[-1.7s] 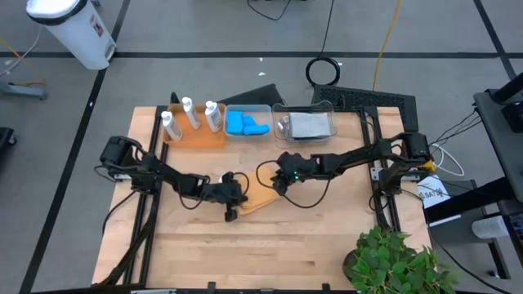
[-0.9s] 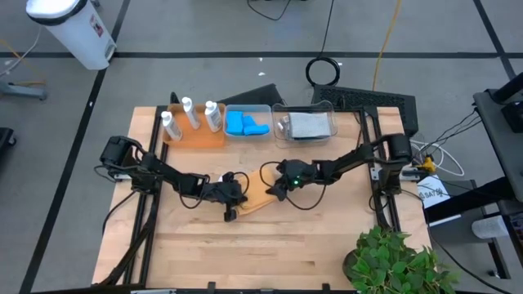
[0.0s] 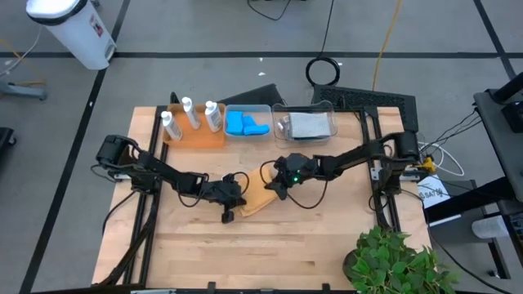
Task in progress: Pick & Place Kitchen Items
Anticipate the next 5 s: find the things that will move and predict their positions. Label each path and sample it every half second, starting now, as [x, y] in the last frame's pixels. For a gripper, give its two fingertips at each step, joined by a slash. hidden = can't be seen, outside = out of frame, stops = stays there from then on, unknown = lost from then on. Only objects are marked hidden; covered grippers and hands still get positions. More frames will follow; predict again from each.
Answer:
orange folded cloth: [257, 190] [264, 168] [270, 147] [272, 133] [275, 119] [282, 117] [293, 119] [302, 120] stops
robot's left gripper: [245, 203]/[245, 204] [247, 195]/[247, 196] stops
robot's right gripper: [264, 184]/[264, 184] [268, 173]/[268, 172] [283, 140]/[283, 140] [298, 106]/[298, 105] [291, 109]/[291, 108] [288, 113]/[288, 113] [299, 114]/[299, 114] [321, 117]/[321, 117] [320, 119]/[322, 118] [311, 110]/[319, 107] [305, 102]/[312, 99]

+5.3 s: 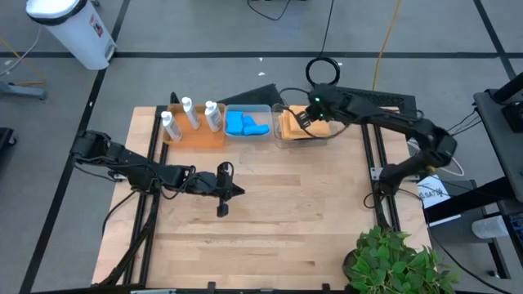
robot's left gripper: [245, 191]/[245, 193] [245, 191]/[245, 193] [245, 191]/[245, 193] [235, 187]/[235, 188] [184, 154]/[184, 155] [195, 161]/[196, 163] [201, 159]/[201, 161] [205, 171]/[205, 173] stops
robot's right gripper: [308, 107]/[310, 105] [302, 127]/[302, 127] [302, 112]/[302, 112] [328, 98]/[328, 97] [343, 112]/[343, 112] [330, 128]/[330, 128] [331, 135]/[331, 135] stops

